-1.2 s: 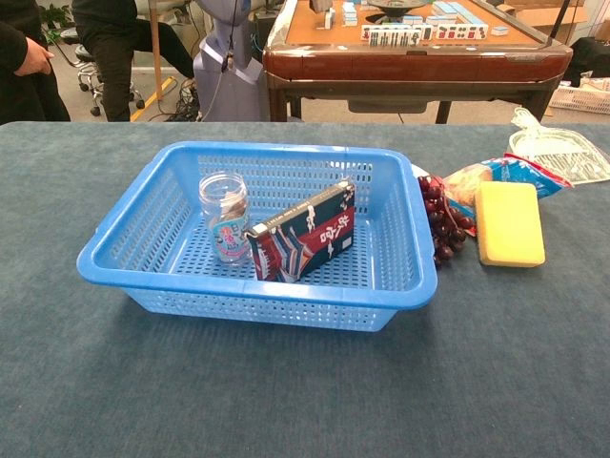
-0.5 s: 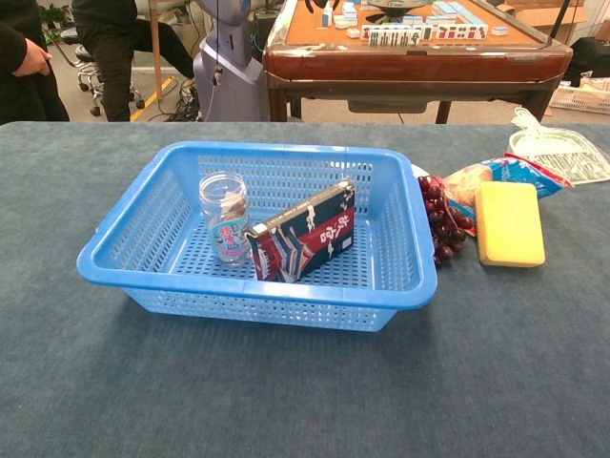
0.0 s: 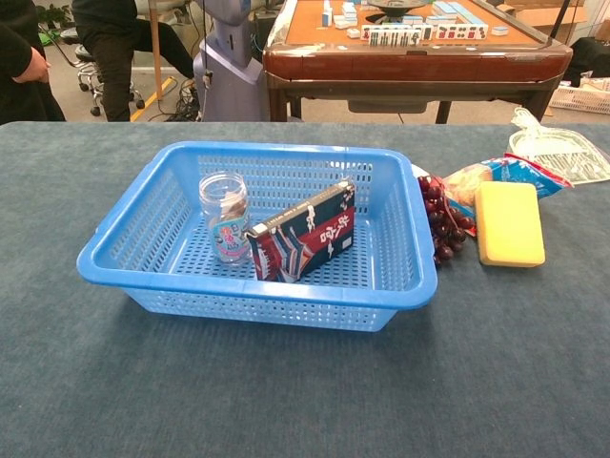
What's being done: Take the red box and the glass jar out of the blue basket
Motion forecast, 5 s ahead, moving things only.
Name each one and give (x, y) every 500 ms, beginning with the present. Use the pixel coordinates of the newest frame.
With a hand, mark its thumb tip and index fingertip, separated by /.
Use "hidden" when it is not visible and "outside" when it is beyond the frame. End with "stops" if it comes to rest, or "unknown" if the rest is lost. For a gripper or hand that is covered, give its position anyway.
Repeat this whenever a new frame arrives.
red printed box: (302, 234) (302, 234) (302, 234) (302, 234) (298, 225) (321, 170) (453, 100) (537, 200) (527, 277) (518, 278) (518, 278)
five-fingered robot hand: outside (536, 173)/(456, 103) (436, 199)/(370, 143) (331, 227)/(281, 187) (305, 220)/(272, 196) (321, 159)/(306, 138) (456, 85)/(443, 55) (550, 187)/(526, 160) (564, 235)/(496, 182) (512, 168)/(433, 71) (355, 188)/(272, 95)

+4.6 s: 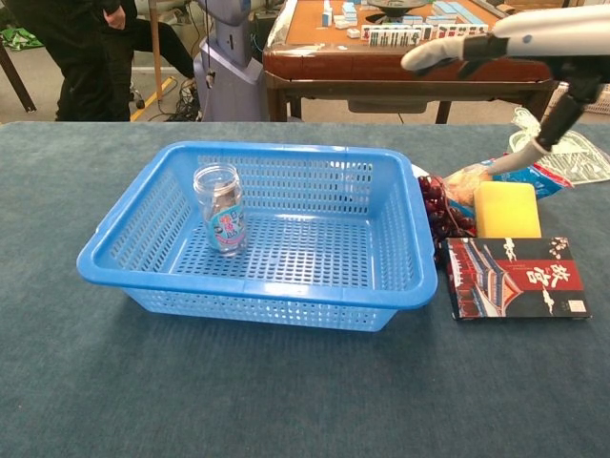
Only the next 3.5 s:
glass jar with blue label: (222, 209) (222, 209) (222, 209) (220, 201) (272, 118) (441, 79) (573, 130) (590, 193)
five-fingered robot hand: (487, 171)/(402, 65) (322, 192)/(239, 103) (254, 214)/(190, 136) (219, 207)/(185, 166) (269, 116)/(252, 88) (441, 78)/(418, 50) outside (596, 205)/(542, 132)

